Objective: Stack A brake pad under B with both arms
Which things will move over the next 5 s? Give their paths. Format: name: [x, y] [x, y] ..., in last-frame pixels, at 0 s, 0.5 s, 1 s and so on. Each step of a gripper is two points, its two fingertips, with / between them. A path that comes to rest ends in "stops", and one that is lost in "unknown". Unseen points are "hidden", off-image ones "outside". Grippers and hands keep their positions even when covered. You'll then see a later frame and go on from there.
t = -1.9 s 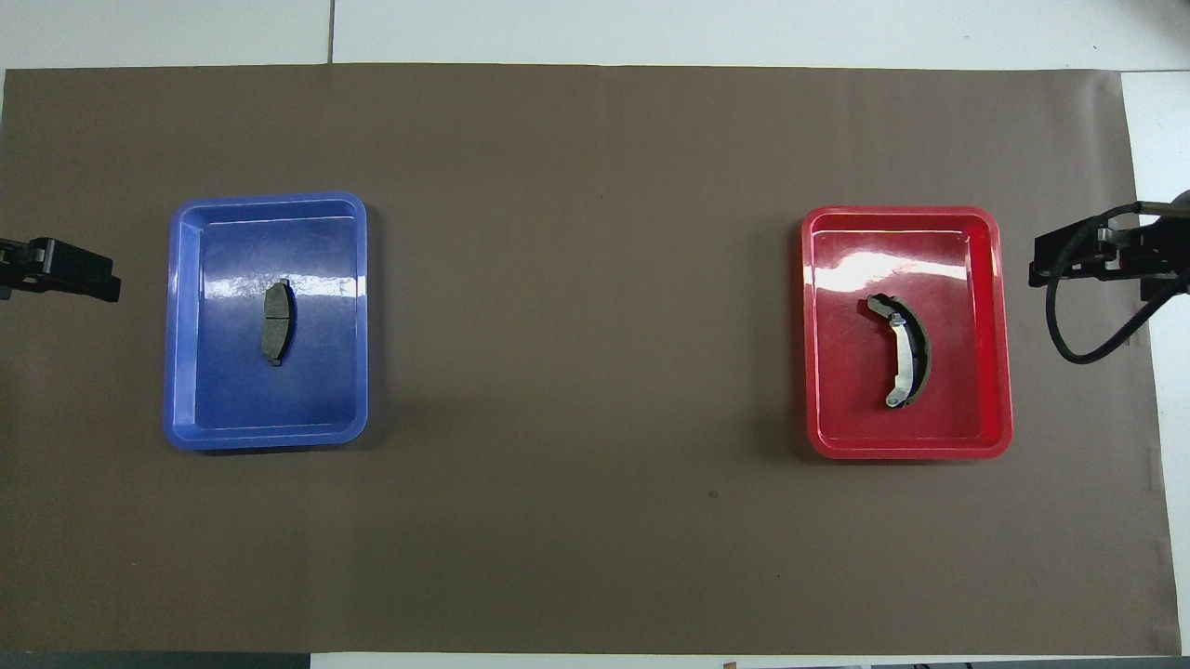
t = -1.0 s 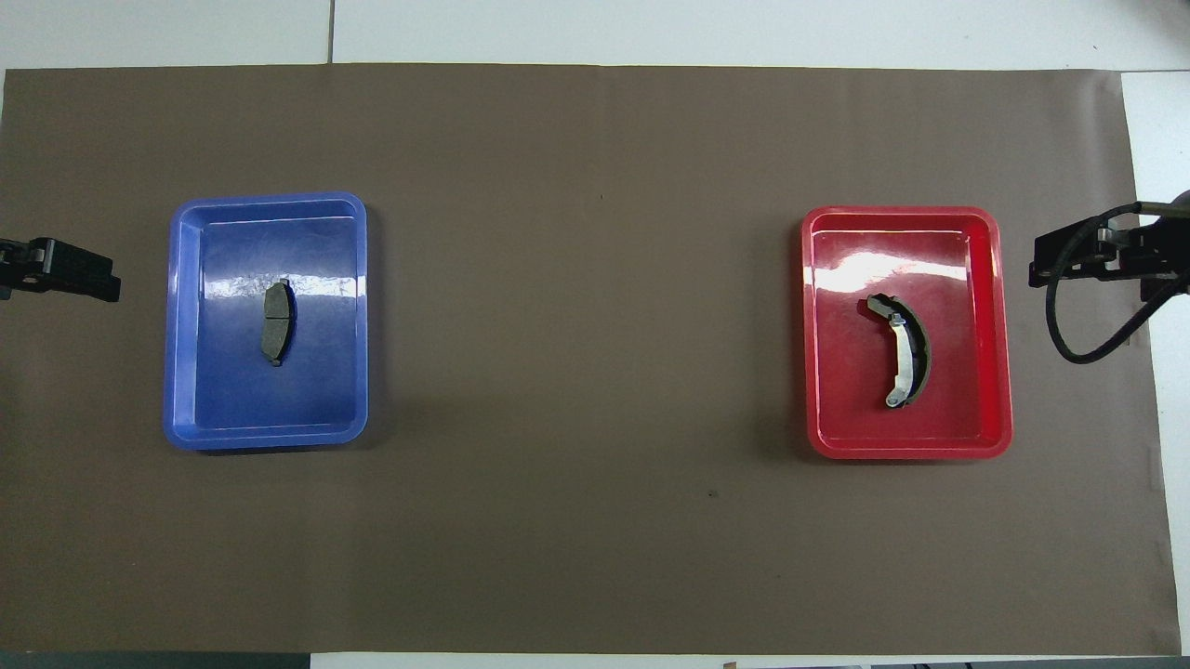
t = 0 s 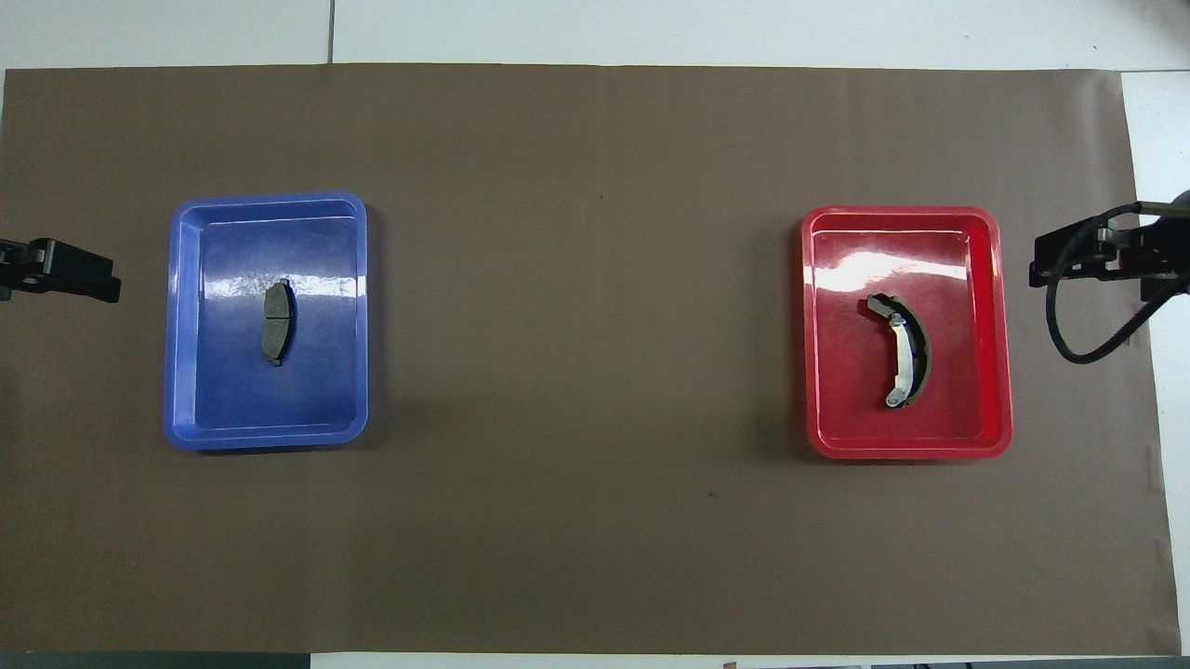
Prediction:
small dark brake pad: [277, 323] [277, 323] [277, 323] [277, 323] [278, 322] [289, 300] [508, 294] hidden [565, 312] stops
robot's left gripper: [98, 287]/outside [145, 276]/[51, 274] [252, 297]/[180, 294] [294, 307]/[228, 305] [284, 313]/[256, 313] [298, 288]/[268, 288] [514, 279]/[486, 282] [578, 301]/[549, 302] [557, 270]/[489, 275] [336, 262]/[256, 270] [143, 275]/[47, 283]
robot's right gripper: [1146, 287]/[1039, 275] [1146, 287]/[1039, 275] [1145, 288]/[1039, 275] [1145, 288]/[1039, 275] [1145, 288]/[1039, 275] [1145, 288]/[1039, 275] [1108, 294]/[1010, 284] [986, 301]/[912, 302] [951, 328]/[886, 335] [936, 345]/[878, 351] [917, 345]/[889, 348]

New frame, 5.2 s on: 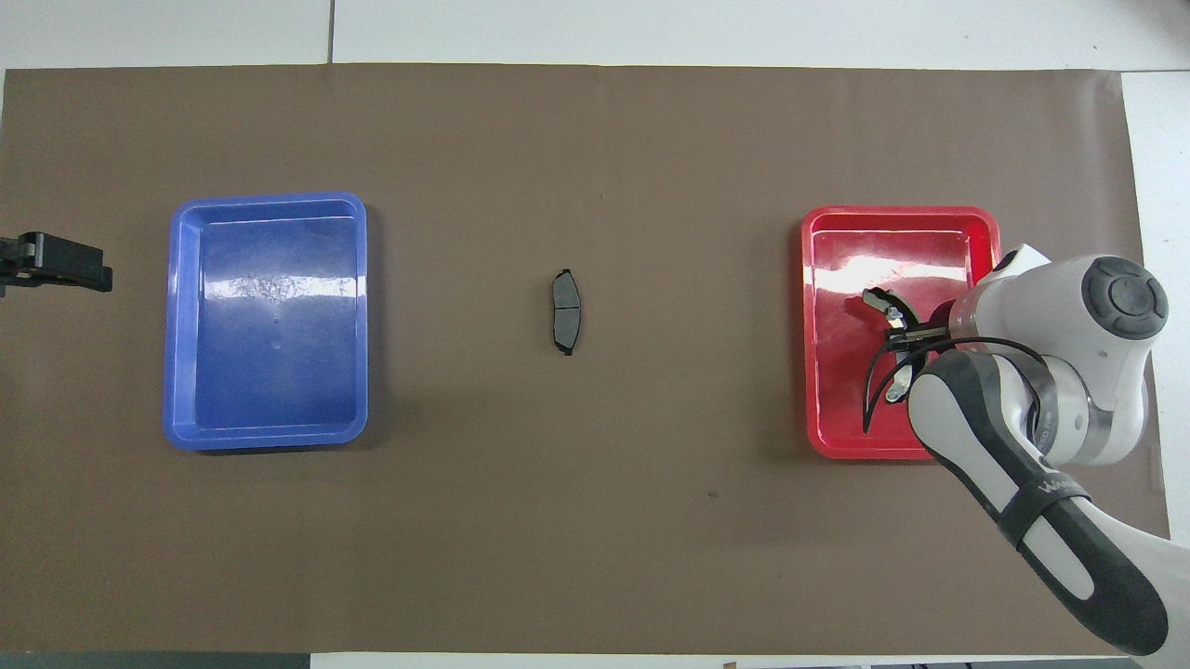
curved black and silver brake shoe: [900, 344] [803, 306] [677, 297] [609, 304] hidden hidden hidden [569, 312] stops
robot's right gripper: [918, 340]/[889, 342] [834, 300]/[802, 300] [694, 299]/[663, 298] [630, 305]/[600, 303] [603, 306]/[574, 305] [598, 309]/[569, 309] [596, 308]/[567, 308] [597, 307]/[563, 306] [618, 300]/[552, 299] [774, 223]/[699, 215] [952, 221]/[866, 213]

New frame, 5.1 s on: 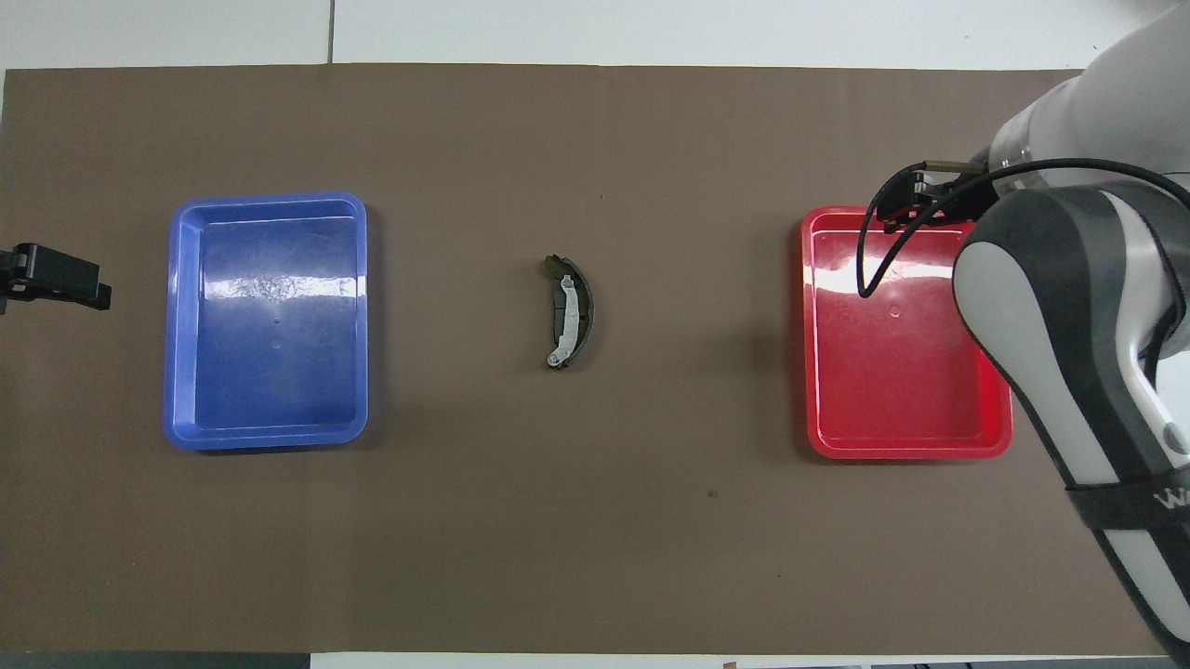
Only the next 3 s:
robot's right gripper: [980, 232]/[891, 222] [1108, 275]/[1005, 259] [1176, 300]/[1069, 280] [1168, 301]/[1062, 286] [1153, 297]/[1045, 285] stops

